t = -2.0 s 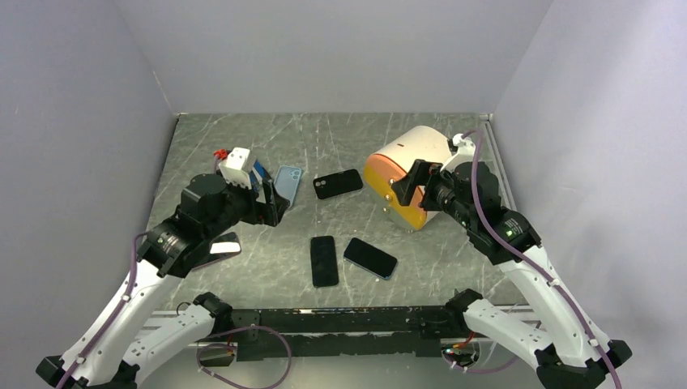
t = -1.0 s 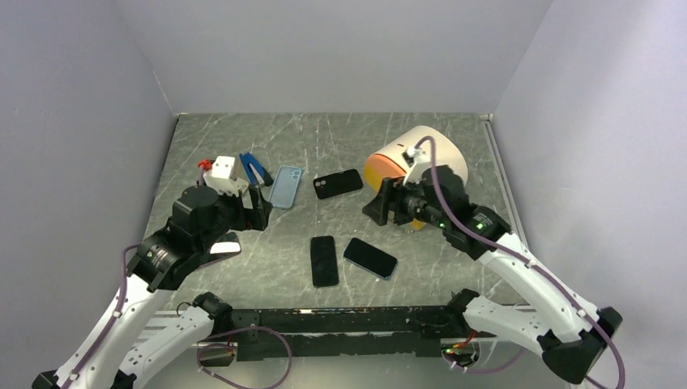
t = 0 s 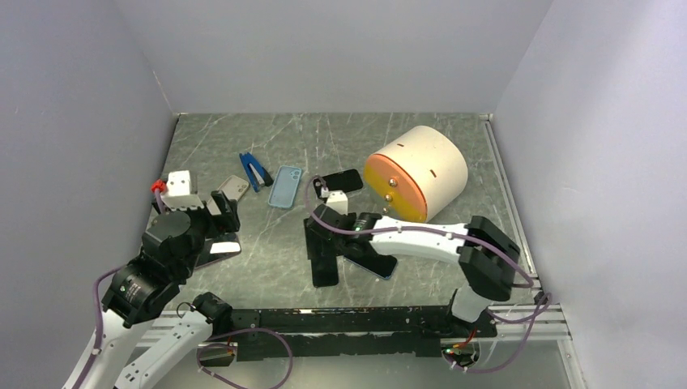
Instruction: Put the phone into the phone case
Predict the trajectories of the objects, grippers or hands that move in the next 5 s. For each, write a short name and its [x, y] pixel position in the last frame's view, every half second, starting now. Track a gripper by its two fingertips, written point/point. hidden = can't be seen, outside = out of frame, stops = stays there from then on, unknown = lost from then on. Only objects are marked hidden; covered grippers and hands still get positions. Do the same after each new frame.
black phone: [324, 261] [324, 261] [324, 261] [324, 261] [324, 261] [327, 264] [332, 268] [336, 270] stops
robot's left gripper: [199, 204]/[235, 199] [186, 208]/[223, 202] [186, 209]/[222, 202] [185, 210]/[221, 202] [184, 210]/[220, 203] [202, 210]/[236, 202] [219, 204]/[252, 195] [239, 197]/[255, 188] [260, 206]/[272, 200] [266, 202]/[278, 198] [272, 199]/[276, 197]
robot's right gripper: [311, 251]/[341, 246] [307, 256]/[337, 252] [309, 259]/[339, 256] [311, 261]/[338, 258] [311, 262]/[336, 258] [315, 264]/[339, 259] [323, 269]/[346, 262] stops

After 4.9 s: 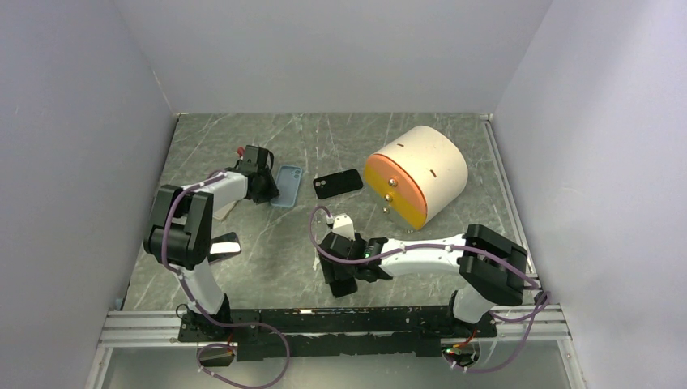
black phone: [339, 272] [340, 272] [340, 271] [328, 260] [312, 241] [299, 223] [296, 221] [299, 226] [303, 232] stops
light blue phone case: [287, 186] [291, 200] [295, 224] [295, 230] [295, 230] [295, 231] [296, 232] [300, 234] [304, 237] stops
robot's left gripper: [270, 199]/[277, 196] [282, 214]/[282, 214] [282, 245]/[285, 244] [269, 233]/[280, 225] [266, 225]/[273, 217] [266, 230]/[273, 221] [266, 230]/[273, 222] [268, 230]/[275, 221] [269, 228]/[276, 220] [270, 229]/[277, 220] [279, 231]/[286, 224]
robot's right gripper: [327, 271]/[349, 264] [328, 271]/[350, 264] [328, 270]/[351, 264] [322, 263]/[345, 257] [303, 236]/[326, 232] [286, 221]/[309, 219] [286, 220]/[308, 217] [288, 226]/[310, 221] [292, 232]/[314, 226] [292, 236]/[319, 229] [300, 243]/[325, 236]

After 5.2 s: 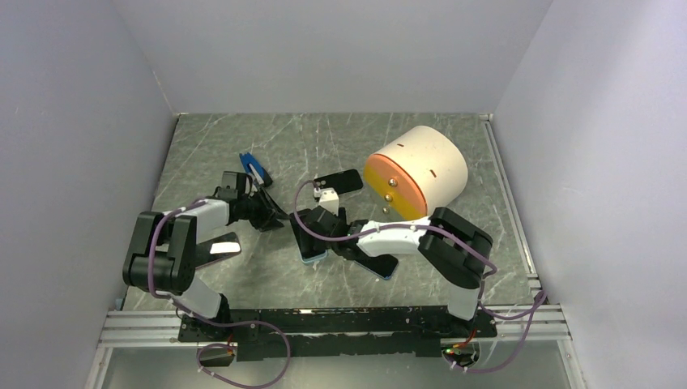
robot's left gripper: [282, 224]/[289, 217] [289, 219]/[293, 216] [287, 222]/[296, 216] [284, 212]/[293, 207] [285, 213]/[292, 209] [286, 215]/[292, 211] [291, 216]/[295, 214] [288, 221]/[295, 218] [285, 217]/[294, 212] [288, 238]/[294, 235] [293, 238]/[296, 236]
robot's right gripper: [303, 240]/[329, 235] [304, 241]/[323, 237] [307, 241]/[325, 238] [307, 249]/[332, 236] [315, 269]/[326, 242] [318, 262]/[329, 236] [317, 259]/[328, 234] [316, 260]/[327, 233] [312, 250]/[330, 230] [309, 241]/[329, 232] [307, 246]/[328, 239]

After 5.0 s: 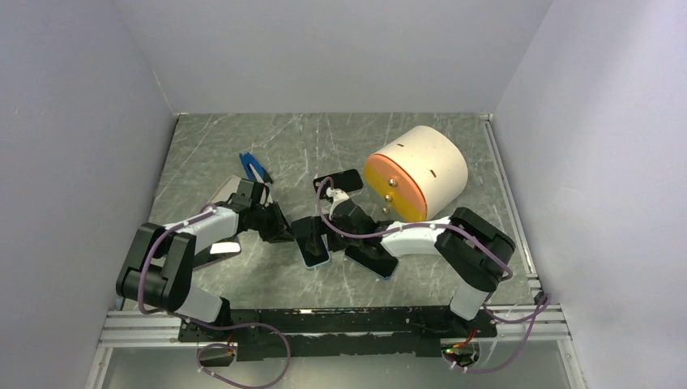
black phone: [311, 242] [311, 242] [310, 242] [306, 241] [306, 242] [303, 243] [311, 219] [315, 208] [315, 205] [315, 207] [315, 212]
light blue phone case: [312, 244] [312, 244] [311, 244] [308, 244] [307, 244] [305, 244] [313, 219] [316, 208] [315, 205] [315, 207] [315, 212]
robot's left gripper: [293, 238]/[296, 236] [296, 239]/[297, 238] [295, 242]/[297, 241] [294, 245]/[296, 244] [294, 246]/[296, 245] [293, 247]/[295, 245] [277, 213]/[298, 203] [293, 211]/[304, 203] [304, 204]/[305, 203] [303, 201]/[307, 198] [304, 197]/[308, 194]
robot's right gripper: [307, 246]/[328, 239] [301, 244]/[322, 239] [301, 240]/[321, 239] [299, 236]/[315, 238] [304, 239]/[312, 240] [305, 241]/[307, 242] [313, 221]/[315, 221] [321, 208]/[321, 207] [320, 205]/[321, 204] [319, 201]/[320, 201] [319, 213]/[320, 212]

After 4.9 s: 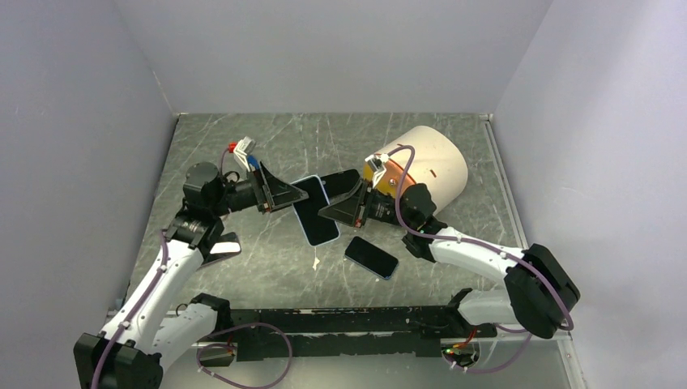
black phone: [315, 211] [316, 220] [319, 228] [321, 227] [323, 225] [322, 221] [319, 215] [315, 207] [314, 208] stops
light blue phone case: [315, 211] [316, 220] [319, 228] [321, 227] [323, 225] [322, 221] [319, 215] [315, 207] [314, 208] stops
robot's left gripper: [303, 197]/[307, 194] [305, 196]/[307, 194] [307, 204]/[308, 204] [298, 212]/[306, 207] [300, 203]/[304, 199] [305, 202]/[306, 201] [303, 205]/[307, 201] [308, 206]/[309, 203] [309, 208]/[309, 208] stops
robot's right gripper: [319, 211]/[319, 210] [320, 218]/[321, 217] [324, 226]/[324, 225] [326, 226]/[327, 225] [328, 225]/[329, 224] [327, 218]/[327, 217] [326, 214]/[327, 213] [318, 207]/[319, 207] [316, 201]/[320, 200] [318, 200]/[318, 200] [320, 198]/[321, 198]

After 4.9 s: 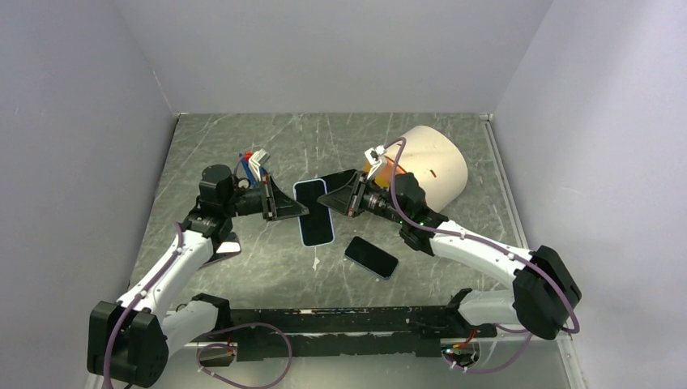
black phone: [313, 213] [310, 215] [299, 213] [292, 215] [287, 220] stops
light blue phone case: [313, 213] [310, 215] [299, 214] [291, 216] [287, 221] stops
robot's left gripper: [308, 211]/[309, 211] [305, 213]/[305, 212] [288, 210]/[289, 209] [286, 212]/[287, 211] [279, 222]/[289, 214] [258, 204]/[280, 193] [231, 211]/[260, 201] [220, 210]/[250, 200] stops
robot's right gripper: [319, 198]/[321, 198] [324, 194]/[337, 188] [335, 201]/[352, 192] [346, 204]/[364, 194] [350, 204]/[369, 196] [341, 210]/[358, 201] [327, 207]/[337, 195] [328, 205]/[333, 194] [331, 200]/[335, 190] [330, 201]/[334, 192] [328, 197]/[329, 195]

